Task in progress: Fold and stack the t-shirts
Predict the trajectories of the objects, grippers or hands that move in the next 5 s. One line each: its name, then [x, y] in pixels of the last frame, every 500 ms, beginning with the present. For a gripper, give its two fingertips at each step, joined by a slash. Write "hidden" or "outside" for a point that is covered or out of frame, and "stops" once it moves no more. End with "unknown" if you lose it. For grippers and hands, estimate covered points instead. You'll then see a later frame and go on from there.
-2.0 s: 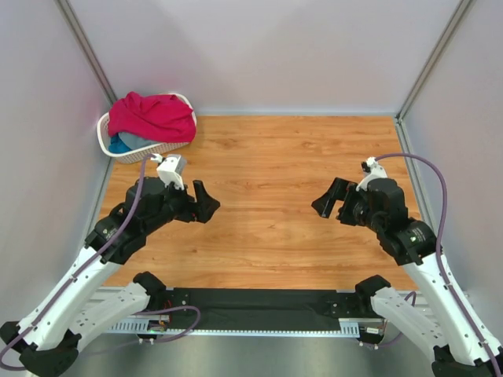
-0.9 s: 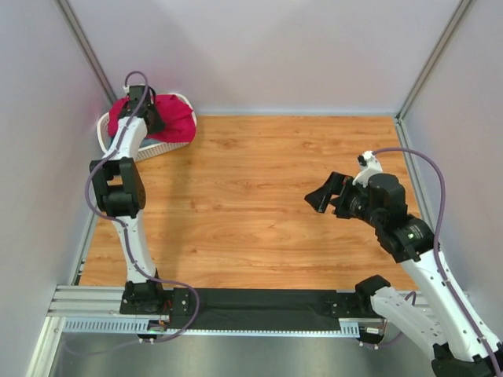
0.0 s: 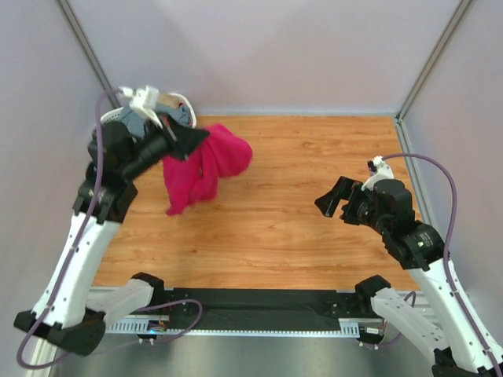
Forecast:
crimson t-shirt: [203, 163] [243, 249] [244, 250] [244, 250] [242, 222] [239, 203] [249, 213] [260, 216] [288, 211] [294, 212] [297, 214]
robot's left gripper: [211, 131]/[211, 131] [213, 242]/[227, 240] [198, 247]/[210, 242] [211, 248]/[211, 248] [208, 188]/[208, 188] [215, 205]/[217, 205] [199, 221]/[212, 218] [209, 227]/[217, 225] [204, 166]/[204, 166] [233, 214]/[242, 214] [241, 209]/[249, 209]
robot's right gripper: [317, 201]/[341, 206] [303, 213]/[323, 218] [263, 199]/[277, 198] [255, 203]/[257, 202] [288, 165]/[288, 165] [311, 183]/[311, 183] [346, 198]/[346, 198] [352, 202]/[352, 202] [372, 161]/[372, 161] [369, 171]/[369, 171] [363, 181]/[363, 181]

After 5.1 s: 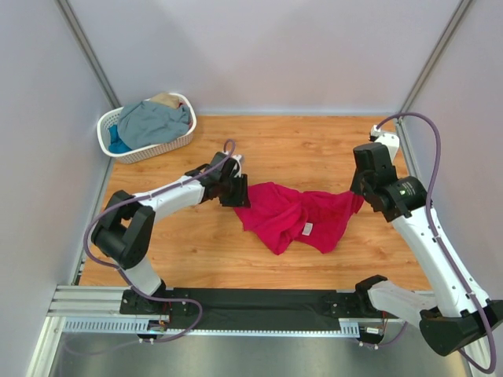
crimson t-shirt: [297, 214] [297, 214] [296, 214] [290, 206] [286, 197] [284, 192] [286, 188] [290, 194] [288, 200] [287, 201] [285, 203]
robot's left gripper: [242, 206]/[250, 206] [240, 203]/[248, 204] [243, 203]/[243, 203] [202, 128]/[202, 128] [153, 134]/[153, 134] [178, 172]/[178, 172] [225, 238]/[225, 238] [254, 271]/[254, 271] [258, 278]/[258, 278] [248, 224]/[248, 224] [242, 206]/[243, 206]
robot's right gripper: [363, 182]/[363, 182] [361, 182]/[361, 182] [361, 182]/[361, 182] [394, 130]/[394, 130] [435, 130]/[435, 130] [372, 120]/[372, 120] [354, 105]/[354, 105] [333, 120]/[333, 120] [319, 123]/[323, 123] [294, 185]/[309, 185] [256, 224]/[264, 220]

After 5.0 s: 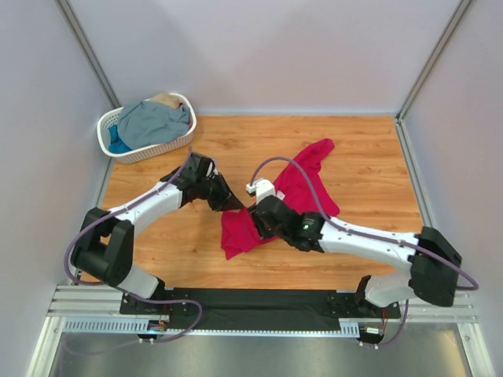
crimson t-shirt: [285, 203] [285, 203] [285, 203] [285, 203] [285, 203] [285, 203] [285, 203] [285, 204] [288, 202] [292, 198] [295, 187]
robot's left gripper: [242, 206]/[242, 206] [194, 197]/[200, 190] [195, 208]/[200, 200] [195, 208]/[200, 201] [195, 213]/[201, 206] [195, 215]/[201, 209] [194, 215]/[200, 209] [199, 217]/[206, 212] [215, 226]/[223, 223] [223, 249]/[230, 247] [206, 175]/[206, 175]
robot's right gripper: [256, 224]/[264, 220] [223, 217]/[230, 213] [231, 227]/[237, 223] [230, 228]/[236, 225] [226, 224]/[230, 222] [230, 227]/[232, 226] [238, 224]/[238, 224] [300, 187]/[300, 187] [371, 177]/[371, 177] [366, 174]/[366, 174] [398, 144]/[398, 144]

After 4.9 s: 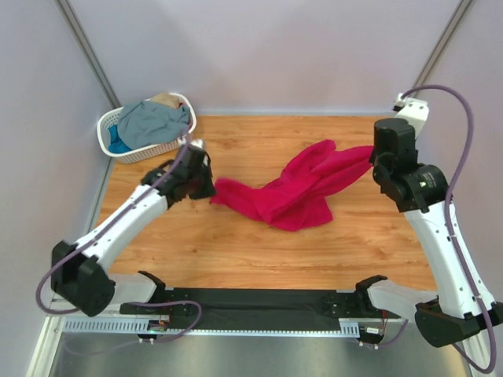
crimson t-shirt: [296, 187] [289, 188] [279, 212] [280, 214] [280, 214] [280, 214] [304, 184] [312, 215] [287, 172] [324, 86] [287, 143]
robot's left gripper: [215, 193]/[215, 193] [189, 195]/[189, 195] [205, 238]/[214, 237] [212, 247]/[221, 248] [219, 245]/[227, 246] [224, 240]/[224, 240] [176, 160]/[176, 160] [118, 150]/[118, 150] [169, 86]/[169, 86] [152, 61]/[152, 61] [169, 165]/[169, 165]
robot's right gripper: [388, 149]/[388, 149] [414, 148]/[414, 148] [407, 168]/[407, 168] [398, 169]/[398, 169] [393, 169]/[393, 169] [393, 169]/[393, 169] [464, 130]/[464, 130] outside [415, 27]/[415, 27] [481, 1]/[481, 1] [404, 146]/[404, 146]

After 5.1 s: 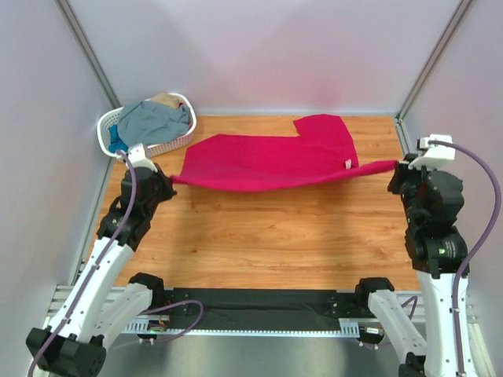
crimson t-shirt: [279, 156] [274, 189] stops
robot's left gripper: [170, 178]/[170, 178] [174, 223]/[174, 223] [170, 228]/[170, 228] [170, 216]/[170, 216] [172, 207]/[172, 207] [161, 204]/[176, 195] [177, 219]/[190, 213] [173, 220]/[185, 214] [174, 200]/[188, 194] [176, 163]/[190, 158] [182, 171]/[193, 168]
robot's right gripper: [398, 162]/[398, 162] [377, 211]/[377, 211] [367, 195]/[367, 195] [358, 163]/[358, 163] [347, 162]/[347, 162] [350, 158]/[363, 162] [357, 209]/[365, 214] [363, 224]/[369, 229] [365, 209]/[373, 216] [342, 146]/[355, 153] [338, 129]/[350, 135]

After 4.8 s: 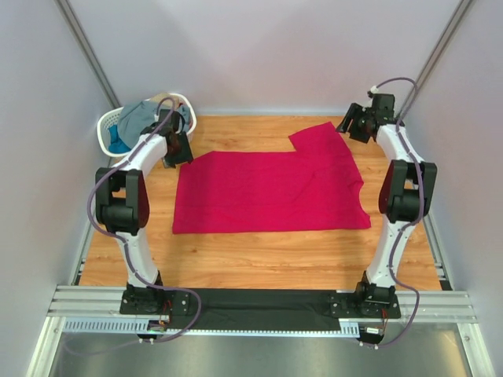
crimson t-shirt: [275, 186] [275, 186] [275, 188] [275, 196] [275, 202] stops
robot's left gripper: [177, 166]/[189, 162] [196, 168]/[207, 167] [198, 206]/[204, 205] [193, 220]/[200, 218] [184, 214]/[198, 210] [172, 179]/[187, 175] [174, 174]/[188, 172] [178, 176]/[190, 174] [189, 175]/[191, 175] [193, 170]/[193, 170] [177, 170]/[187, 169]
robot's right gripper: [338, 130]/[351, 136] [342, 149]/[351, 153] [330, 201]/[334, 202] [342, 225]/[346, 227] [345, 218]/[354, 223] [332, 149]/[350, 154] [339, 128]/[349, 132] [334, 130]/[341, 133] [333, 133]/[338, 135] [334, 136]/[334, 136] [335, 126]/[335, 126]

